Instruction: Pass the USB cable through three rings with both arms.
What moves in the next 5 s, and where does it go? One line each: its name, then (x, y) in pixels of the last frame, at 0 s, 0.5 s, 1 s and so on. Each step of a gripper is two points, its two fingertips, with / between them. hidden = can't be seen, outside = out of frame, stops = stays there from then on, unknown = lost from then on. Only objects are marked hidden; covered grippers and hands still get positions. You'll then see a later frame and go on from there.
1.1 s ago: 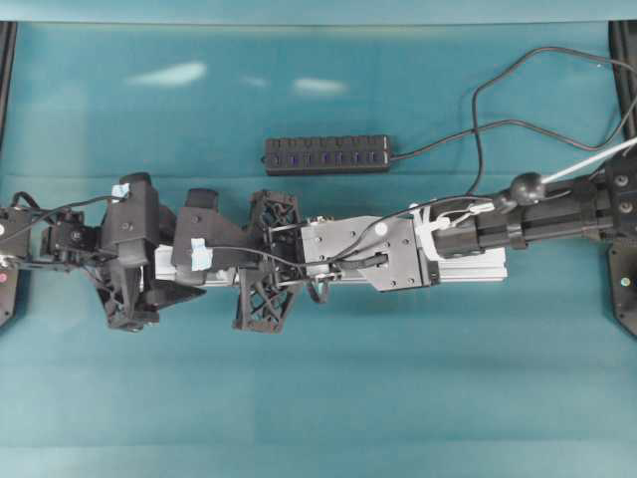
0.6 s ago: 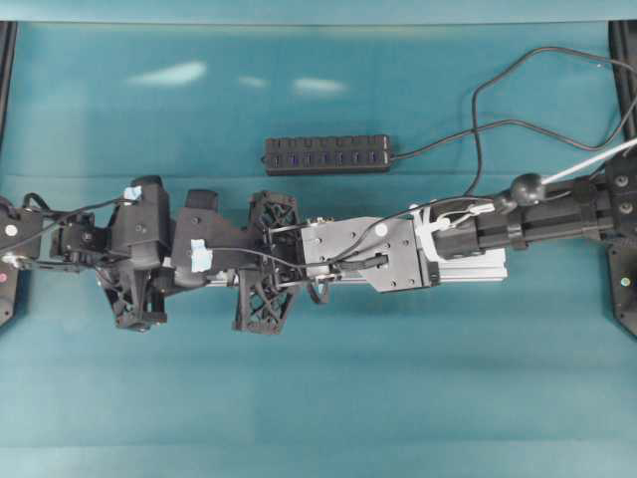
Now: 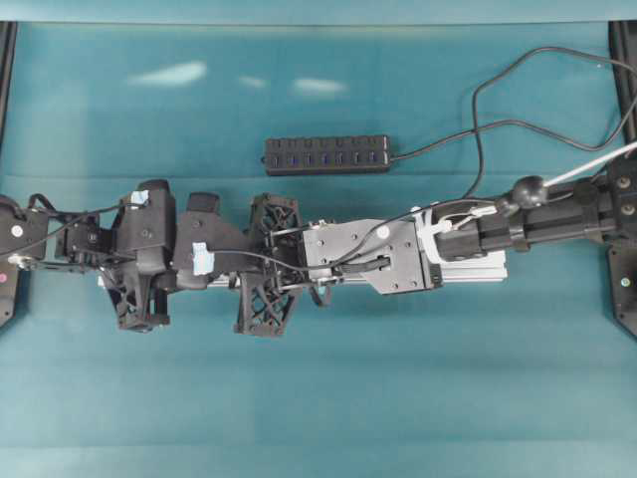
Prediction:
black USB cable: (480, 164) (476, 164) (470, 166) (464, 170) (462, 173) stops
robot's left gripper: (215, 265)/(216, 282) (208, 263)/(208, 279) (189, 261)/(189, 277) (178, 255)/(177, 271) (178, 249)/(177, 266) (182, 246)/(181, 264) stops
robot's right gripper: (228, 275)/(228, 273) (232, 305)/(239, 242) (246, 290)/(253, 229) (267, 273)/(273, 210) (294, 259)/(299, 192) (343, 262)/(346, 193) (375, 270)/(375, 200) stops

